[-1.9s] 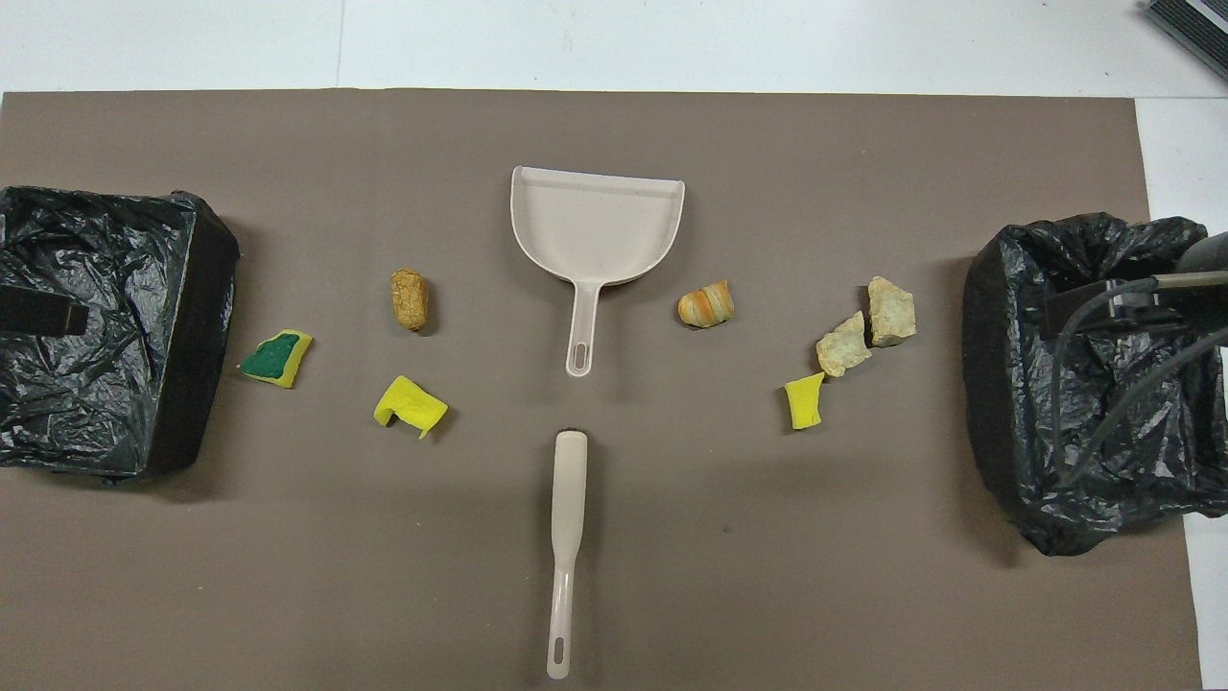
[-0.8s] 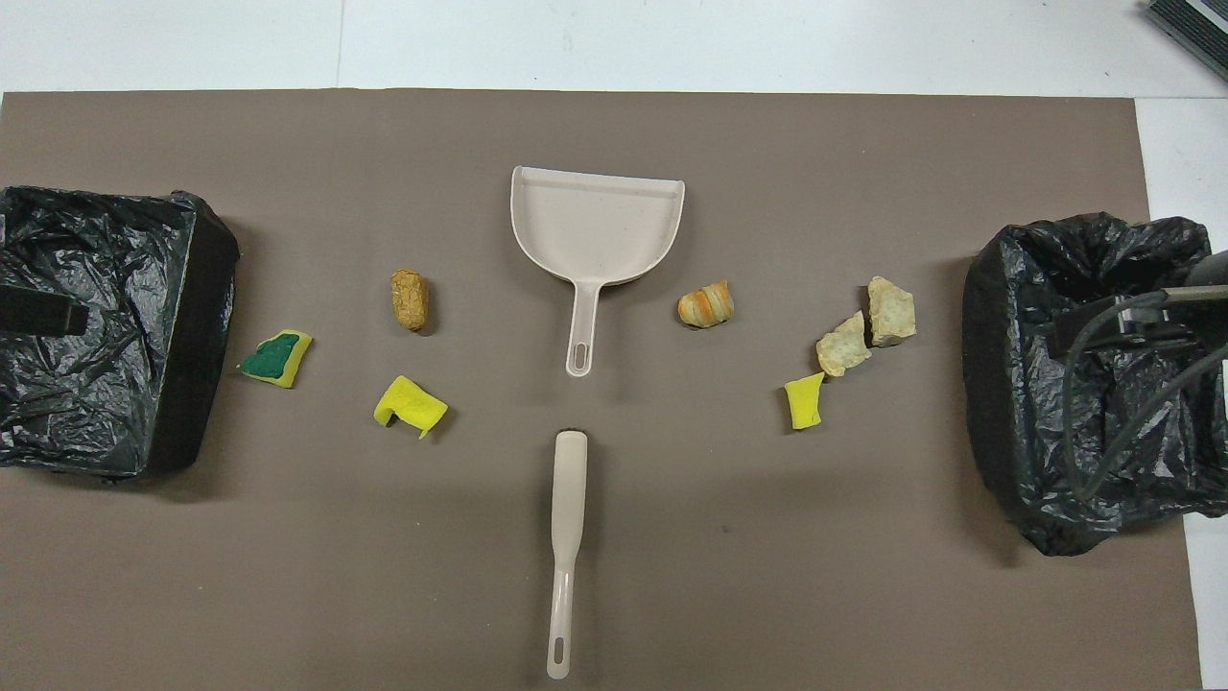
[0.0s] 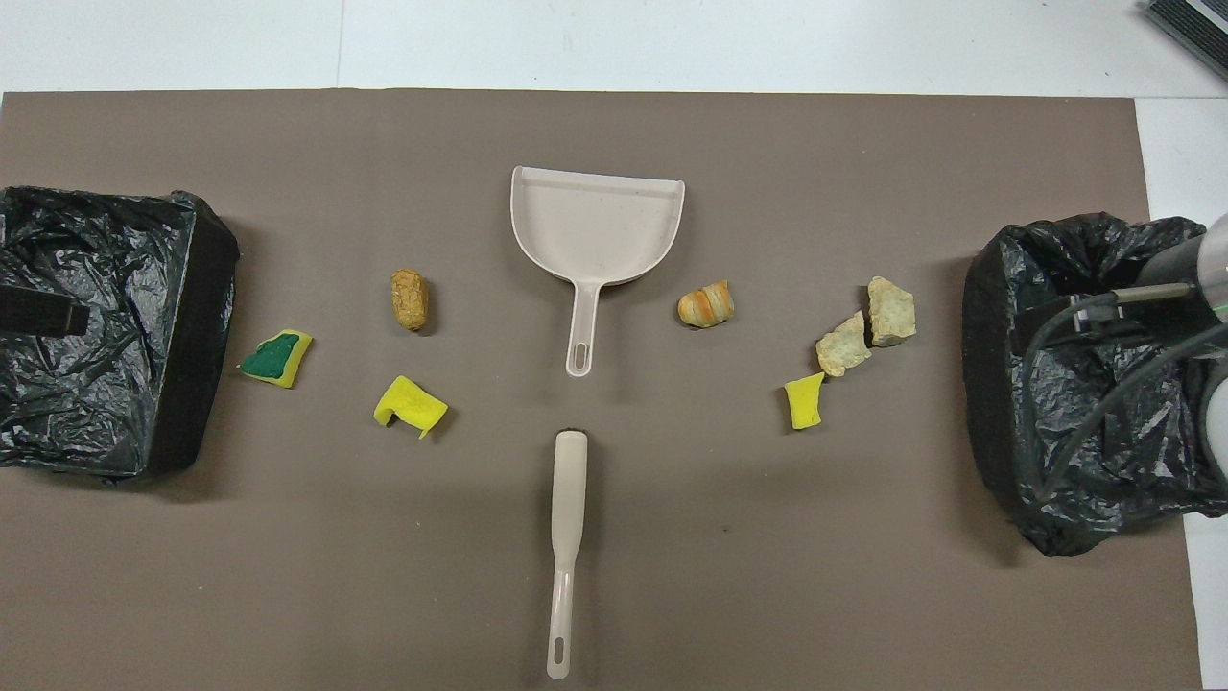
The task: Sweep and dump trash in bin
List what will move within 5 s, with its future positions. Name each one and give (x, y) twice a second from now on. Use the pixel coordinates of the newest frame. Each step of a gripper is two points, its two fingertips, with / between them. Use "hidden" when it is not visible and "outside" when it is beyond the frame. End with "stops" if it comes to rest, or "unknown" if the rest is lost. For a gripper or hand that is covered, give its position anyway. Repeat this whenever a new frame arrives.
beige dustpan: (595, 238) (595, 238) (595, 238) (595, 238) (595, 238) (595, 238) (595, 238) (595, 240) (615, 224) (636, 206) (618, 272)
beige hand brush: (566, 547) (566, 547) (566, 547) (566, 547) (566, 547) (566, 547) (566, 547) (536, 528) (411, 487) (278, 445) (242, 441)
robot's left gripper: (71, 318)/outside (99, 331)/outside (268, 417)/(154, 388) (480, 523)/(382, 503) (579, 591)/(492, 573) (607, 624)/(532, 609) (587, 618)/(542, 613) (547, 588)/(526, 588) (430, 549)/(406, 551) (292, 508)/(267, 513) (259, 496)/(235, 502)
robot's right gripper: (1116, 335)/(1015, 341) (1009, 291)/(917, 298) (863, 280)/(781, 278) (773, 284)/(696, 278) (678, 309)/(605, 298) (628, 317)/(558, 305) (615, 323)/(566, 315) (607, 332)/(573, 327) (623, 314)/(598, 310) (693, 299)/(667, 304) (716, 333)/(698, 351)

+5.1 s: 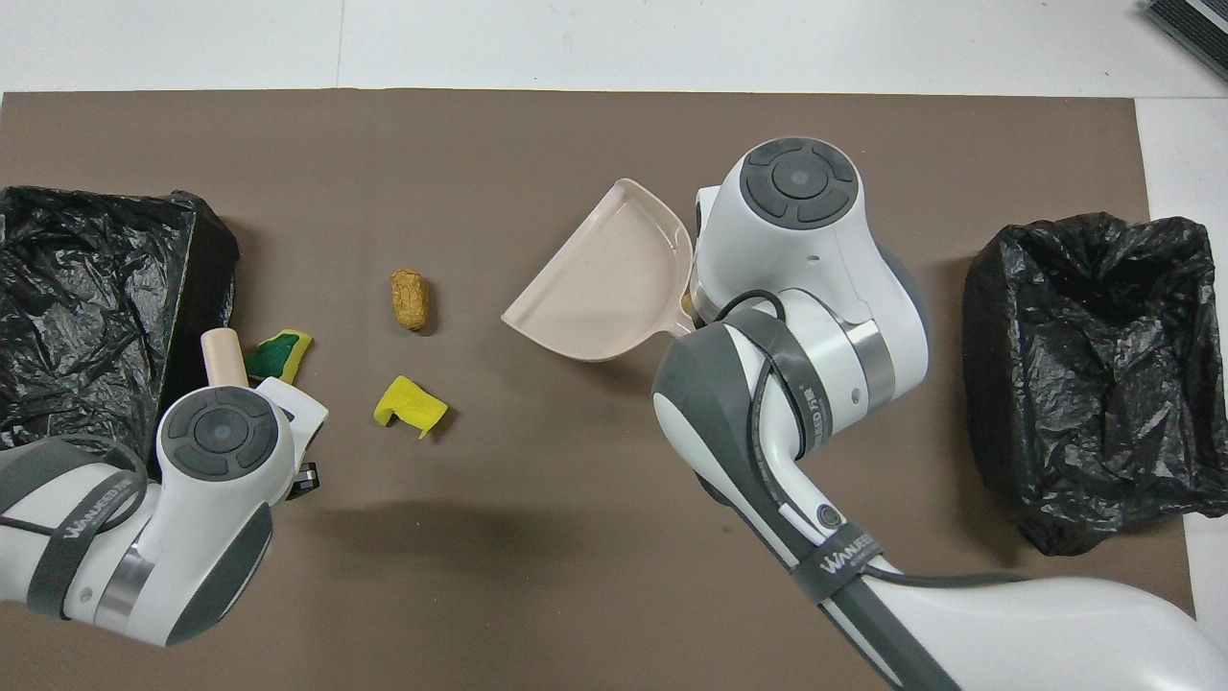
beige dustpan: (614, 286) (603, 373) (599, 391) stops
beige hand brush: (238, 441) (318, 445) (378, 451) (410, 442) (512, 457) (514, 430) (397, 357) (362, 346) (424, 388) (481, 426) (456, 424)
green and yellow sponge piece: (276, 357) (345, 359) (418, 366) (450, 361) (557, 379) (590, 372) (593, 370) (593, 370) (594, 372) (607, 376) (619, 375)
large yellow sponge piece: (411, 405) (411, 405) (436, 409) (465, 405) (567, 427) (593, 428) stops
brown bread nugget: (409, 298) (409, 298) (409, 298) (409, 298) (409, 298) (409, 298) (409, 298) (417, 303) (491, 345) (555, 378) (570, 381)
robot's left gripper: (262, 497)/(238, 503) (328, 499)/(306, 502) (385, 509)/(363, 509) (419, 499)/(398, 500) (519, 514)/(499, 512) (533, 498)/(513, 495) (390, 421)/(370, 418) (320, 394)/(301, 387) (396, 443)/(378, 433) (493, 499)/(474, 492) (446, 478)/(424, 475)
robot's right gripper: (718, 342)/(702, 362) (723, 379)/(718, 403) (709, 384)/(707, 407) stops

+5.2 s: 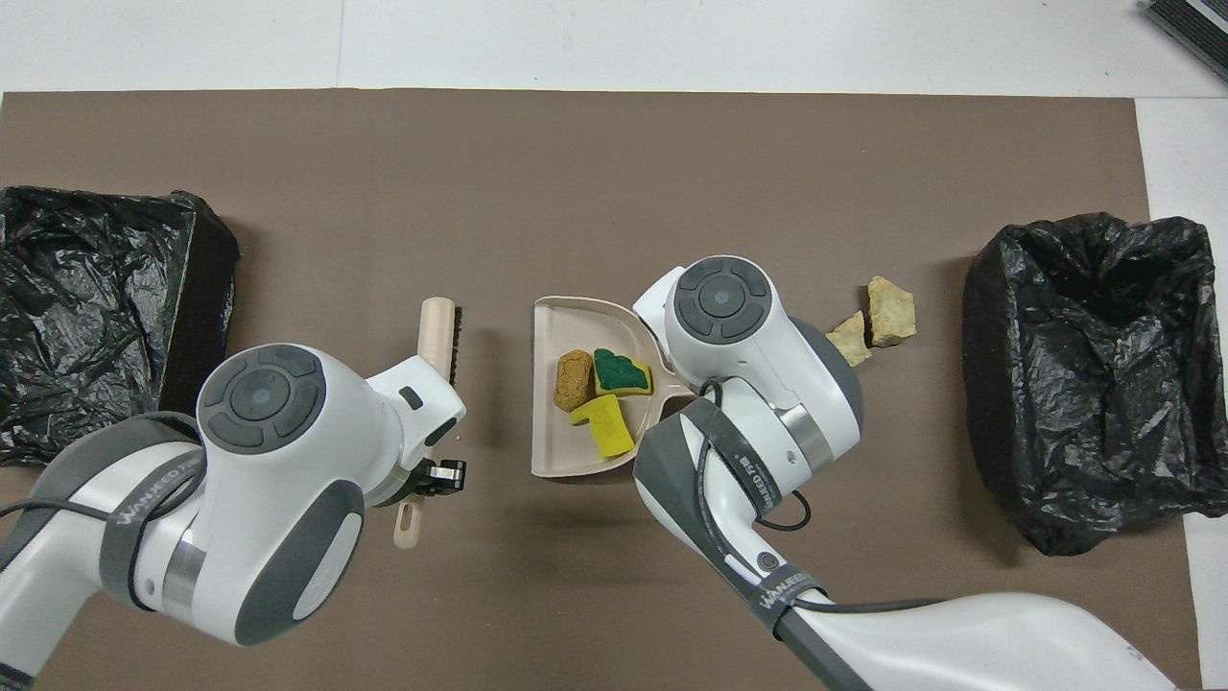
beige dustpan: (601, 388) (641, 338) (796, 317) (984, 306) (1113, 332) (1204, 381) (1215, 408) (1221, 413) (1221, 400) (1221, 393) (1212, 397)
beige hand brush: (426, 417) (450, 485) (494, 539) (531, 579) (545, 593) stops
green and yellow sponge piece: (622, 372) (664, 324) (818, 305) (1002, 295) (1129, 318) (1219, 360) (1216, 388) (1221, 392) (1217, 402) (1173, 404) hidden
large yellow sponge piece: (604, 424) (643, 383) (797, 365) (981, 358) (1111, 381) (1206, 424) (1167, 451) (1158, 452) (1166, 443) (1169, 440) hidden
brown bread nugget: (572, 378) (609, 332) (760, 312) (942, 302) (1069, 327) (1162, 376) (1110, 396) (1089, 403) stops
robot's left gripper: (428, 484)/(406, 483) (456, 547)/(434, 547) (540, 637)/(518, 638) (559, 673)/(538, 674) (562, 637)/(520, 638) (520, 518)/(437, 508) (321, 400)/(218, 369) (158, 365)/(36, 326) (137, 332)/(17, 298) (132, 332)/(11, 295) (127, 348)/(2, 312)
robot's right gripper: (712, 371)/(712, 394) (769, 327)/(768, 354) (910, 282)/(910, 310) (1118, 281)/(1120, 309) outside outside outside outside outside outside outside

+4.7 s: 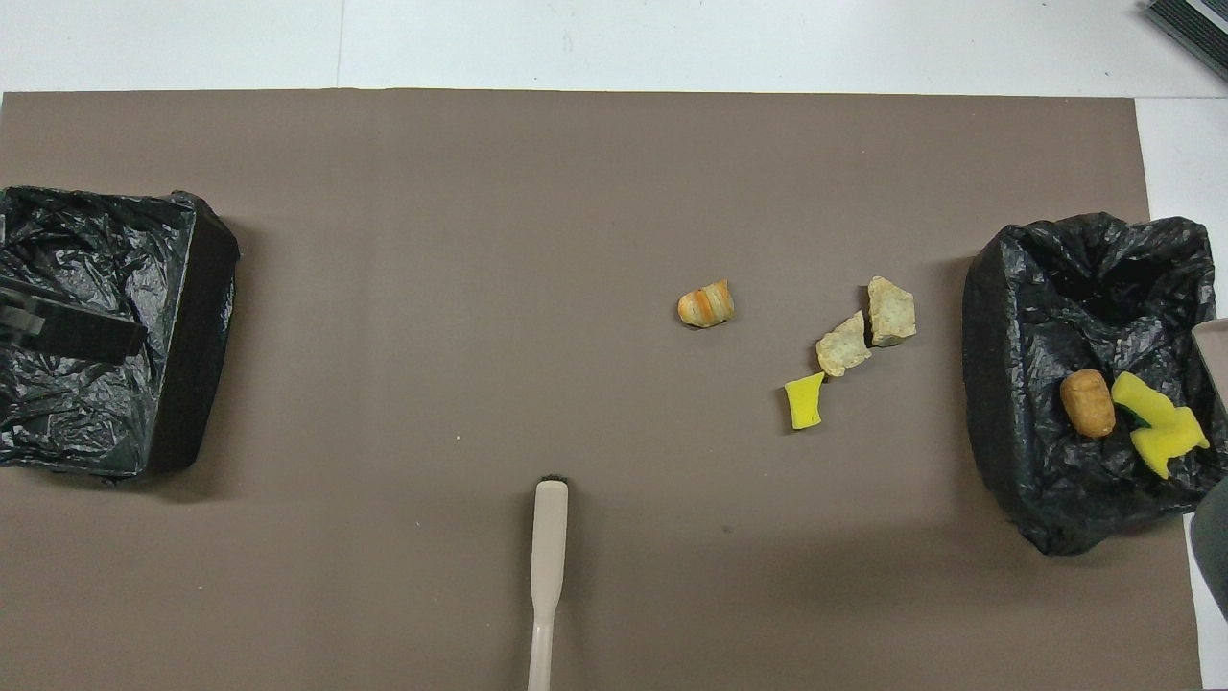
beige dustpan: (1222, 393) (1204, 399) (1083, 383) (958, 347) (866, 310) (776, 279) (663, 256) (578, 257) (566, 257) stops
robot's left gripper: (128, 337)/(5, 300) (126, 347)/outside (119, 343)/outside (115, 343)/outside (115, 343)/outside (115, 343)/outside (115, 343)/outside (119, 345)/outside (117, 346)/outside (120, 334)/outside (260, 289)/(150, 260)
robot's right gripper: outside outside outside (1117, 371)/(1109, 401) (986, 383)/(968, 404) (847, 383)/(823, 395) (702, 369)/(676, 372) (581, 359)/(557, 357) (574, 349)/(528, 343) (594, 356)/(519, 347) (618, 450)/(537, 446)

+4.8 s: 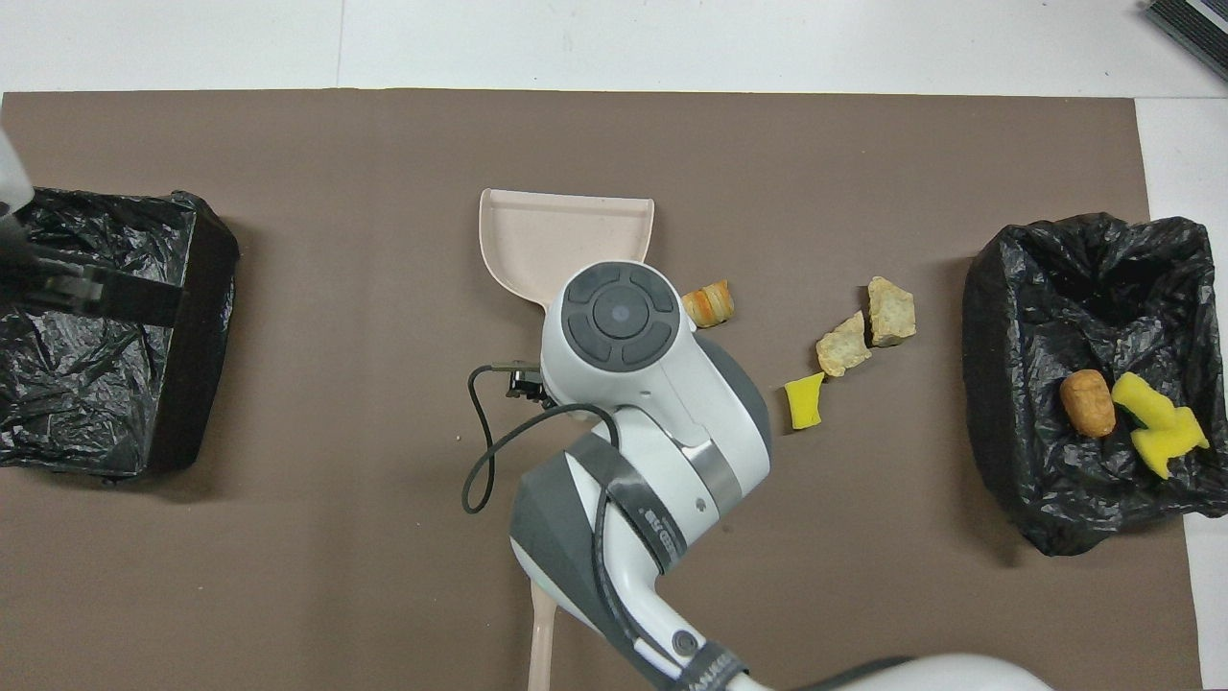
beige dustpan: (564, 257) (564, 257) (564, 257) (564, 257) (564, 257) (561, 252) (543, 257) (531, 272) (545, 310) (558, 334) (566, 346)
beige hand brush: (545, 589) (545, 589) (545, 589) (547, 590) (578, 601) (630, 572) hidden hidden (936, 410) (883, 396) (782, 387)
pale bread chunk: (890, 311) (890, 311) (890, 311) (890, 311) (890, 311) (890, 311) (890, 311) (890, 311) (886, 310) (851, 304) (746, 296)
pale-faced croissant chunk: (842, 345) (842, 345) (842, 345) (842, 345) (842, 345) (842, 345) (842, 345) (842, 345) (841, 346) (820, 348) (735, 354)
robot's left gripper: (169, 305)/(46, 278) (403, 274)/(309, 252) (558, 304)/(481, 291) (579, 333)/(510, 324) (567, 338)/(525, 333) (556, 340)/(533, 337) (498, 318)/(475, 308) (450, 336)/(435, 316) (449, 348)/(441, 325) (457, 361)/(453, 337) (464, 371)/(461, 347)
robot's right gripper: (618, 397)/(539, 390) (612, 528)/(532, 521) (584, 621)/(508, 612) (575, 655)/(518, 648) (583, 665)/(562, 662) (629, 639)/(608, 633) (741, 573)/(717, 566) (859, 525)/(836, 517) (942, 458)/(920, 454) (894, 440)/(873, 438) (796, 427)/(776, 426)

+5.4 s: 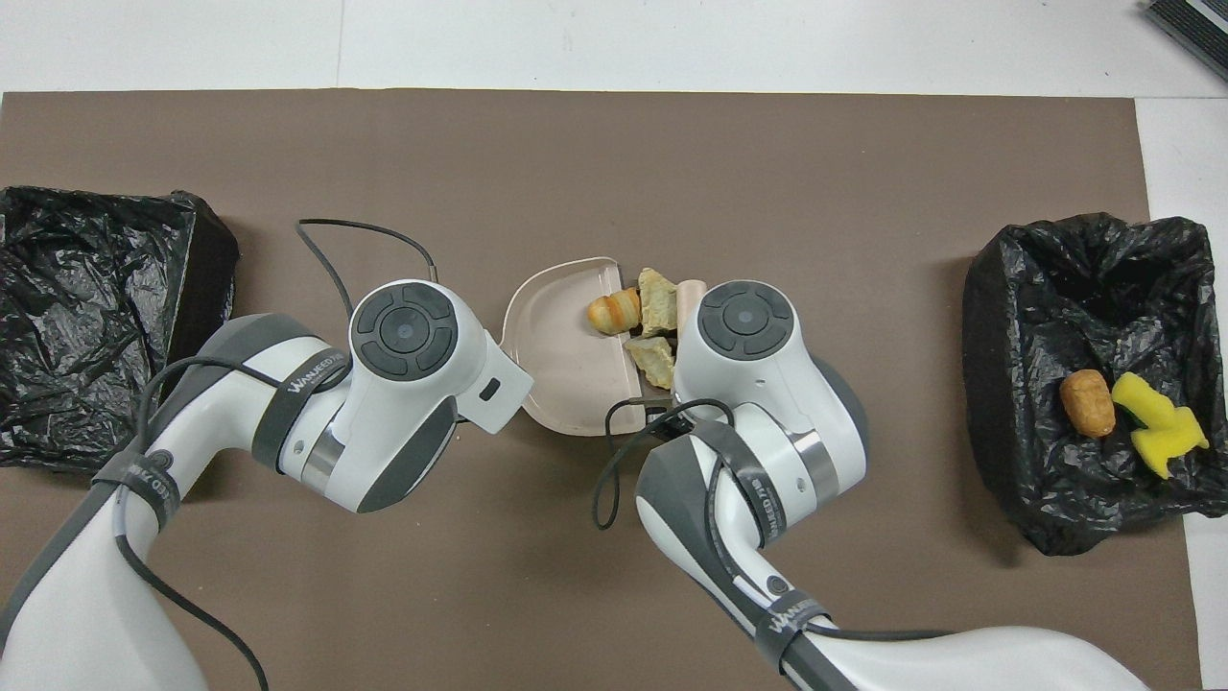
beige dustpan: (564, 349) (562, 351) (564, 366) (570, 382) (570, 384) (570, 384) (570, 384) (563, 384) (510, 374) (363, 353) (242, 340)
beige hand brush: (695, 393) (624, 410) (697, 380) (819, 390) (853, 466) (824, 463) (721, 450) (652, 435) (691, 418) (716, 428) (679, 453)
orange striped croissant piece: (614, 311) (540, 333) (543, 348) (549, 361) (549, 365) (549, 365) (549, 365) (541, 366) (490, 355) (345, 332) (223, 321)
pale bread chunk: (656, 301) (575, 322) (592, 328) (597, 340) (599, 344) (599, 344) (599, 344) (589, 341) (537, 327) (395, 302) (274, 286)
pale-faced croissant chunk: (652, 359) (580, 392) (579, 411) (581, 426) (583, 430) (583, 430) (582, 430) (566, 430) (504, 420) (358, 402) (238, 393)
small yellow sponge piece: hidden hidden hidden (777, 415) (777, 415) (773, 413) (674, 415) (603, 415) (543, 401) (399, 381) (282, 370)
robot's left gripper: (463, 375)/(460, 351) (463, 375)/(460, 352) (461, 387)/(460, 363) (464, 400)/(463, 377) (464, 403)/(463, 379) (464, 403)/(463, 379) (463, 403)/(461, 380) (461, 403)/(459, 379) (412, 384)/(413, 360) (251, 356)/(253, 329) outside
robot's right gripper: (706, 438)/(686, 439) (643, 460)/(624, 464) (711, 433)/(690, 436) (834, 443)/(811, 443) (866, 521)/(844, 519) (833, 513)/(812, 513) (741, 503)/(721, 504) (643, 485)/(624, 487) (713, 470)/(693, 473) (754, 476)/(732, 482) (682, 529)/(659, 535)

